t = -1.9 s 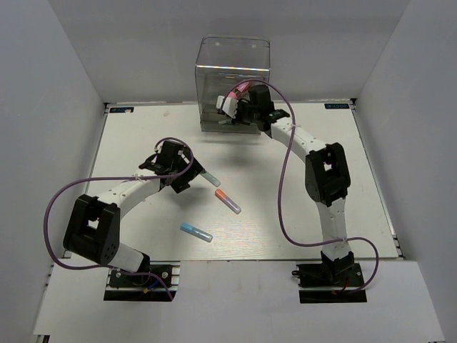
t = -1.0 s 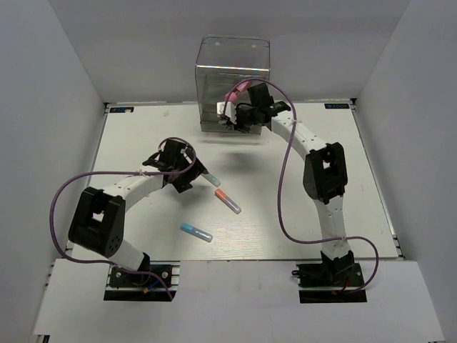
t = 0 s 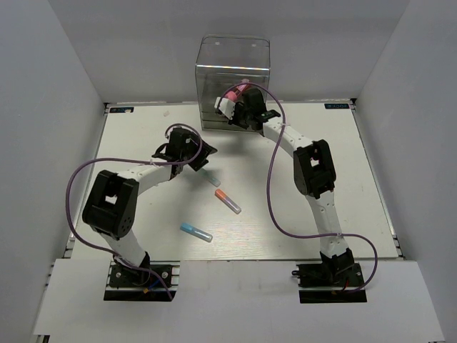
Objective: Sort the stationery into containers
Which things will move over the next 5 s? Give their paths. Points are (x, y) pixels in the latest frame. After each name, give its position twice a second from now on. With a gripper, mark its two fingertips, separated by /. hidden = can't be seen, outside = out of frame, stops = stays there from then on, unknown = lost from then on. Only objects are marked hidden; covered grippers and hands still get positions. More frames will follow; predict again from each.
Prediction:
orange-capped highlighter: (228, 202) (228, 202) (228, 202) (228, 202) (228, 202) (228, 202) (228, 202) (228, 202) hidden (235, 179) (242, 131)
clear bottom drawer: (231, 114) (232, 113) (232, 113) (233, 112) (233, 115) (231, 126) stops
robot's left gripper: (208, 160)/(216, 150) (221, 135)/(224, 126) (226, 127)/(228, 121) (228, 121)/(229, 120) (227, 125)/(227, 125) (226, 137)/(227, 133) (221, 138)/(227, 127) (187, 158)/(200, 142) (174, 182)/(189, 165) (187, 182)/(200, 166) (195, 186)/(208, 171)
robot's right gripper: (235, 119)/(235, 119) (242, 140)/(244, 135) (261, 149)/(264, 141) (265, 151)/(269, 144) (263, 154)/(266, 147) (254, 169)/(259, 152) (245, 182)/(246, 168) (226, 207)/(227, 194) (228, 203)/(231, 197) (239, 187)/(241, 183) (241, 132)/(243, 127)

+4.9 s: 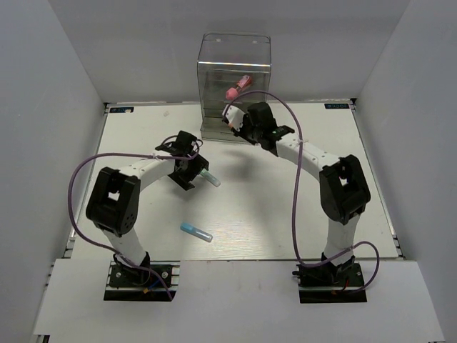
green-capped highlighter: (208, 177) (208, 177) (208, 177) (208, 177) (209, 176) (217, 164) (228, 122) (227, 116) hidden (226, 116) (226, 116)
robot's left gripper: (193, 186)/(206, 170) (199, 181)/(211, 166) (199, 182)/(212, 167) (201, 180)/(212, 168) (206, 177)/(210, 173) (213, 163)/(217, 160) (226, 123)/(228, 118) (224, 121)/(225, 116) (223, 128)/(226, 112) (200, 144)/(212, 126) (164, 173)/(182, 158)
robot's right gripper: (244, 134)/(246, 130) (241, 133)/(242, 128) (243, 123)/(244, 119) (242, 128)/(244, 117) (241, 133)/(246, 120) (249, 155)/(259, 138) (260, 162)/(270, 146) (264, 165)/(276, 148) (262, 172)/(272, 155) (242, 200)/(242, 185) (209, 235)/(208, 219)

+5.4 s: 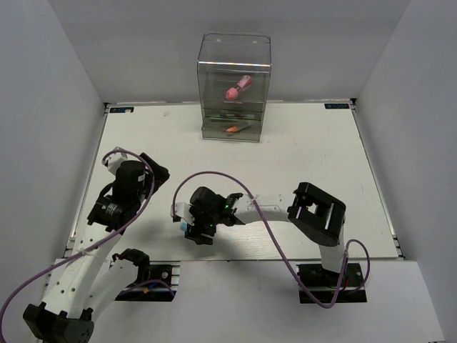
blue-capped highlighter: (196, 232) (207, 227) hidden hidden hidden hidden hidden hidden hidden hidden hidden
clear bottom drawer: (231, 124) (231, 124) (231, 124) (231, 124) (231, 124) (231, 124) (231, 124) (231, 124) (233, 116) (233, 111) (233, 111)
robot's left gripper: (147, 186)/(165, 170) (143, 189)/(159, 171) (149, 186)/(165, 168) (152, 187)/(168, 170) (156, 185)/(172, 168) (159, 184)/(174, 167) (159, 184)/(175, 168) (159, 184)/(174, 167) (161, 186)/(176, 169) stops
robot's right gripper: (197, 242)/(198, 225) (209, 227)/(210, 222) (231, 183)/(232, 178) (230, 131)/(231, 126) (233, 127)/(234, 122) (237, 130)/(238, 119) (231, 136)/(231, 136) (233, 139)/(233, 139) (237, 130)/(237, 130) (240, 124)/(240, 124) (240, 144)/(241, 139)

